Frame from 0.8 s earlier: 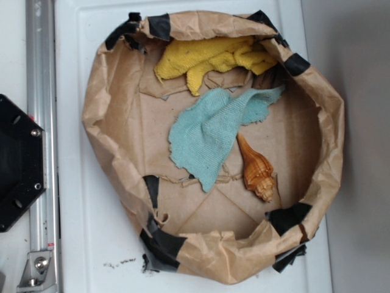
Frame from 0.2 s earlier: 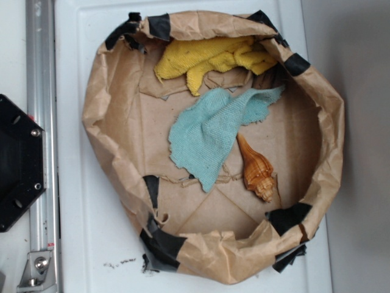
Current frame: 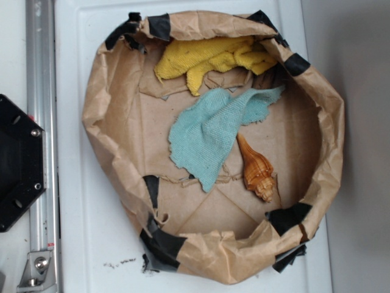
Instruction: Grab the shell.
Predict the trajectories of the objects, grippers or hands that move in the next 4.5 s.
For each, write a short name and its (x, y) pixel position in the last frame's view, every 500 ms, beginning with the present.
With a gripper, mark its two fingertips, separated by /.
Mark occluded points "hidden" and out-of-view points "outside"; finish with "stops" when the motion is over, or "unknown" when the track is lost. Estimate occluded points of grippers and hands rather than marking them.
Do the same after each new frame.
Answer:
black robot gripper: outside outside (183, 85)/(177, 159) (240, 95)/(232, 166) (277, 134)/(265, 198) (270, 136)/(259, 200) (260, 136)/(250, 199) (254, 137)/(243, 195) (263, 148)/(253, 187) (256, 150)/(249, 177)

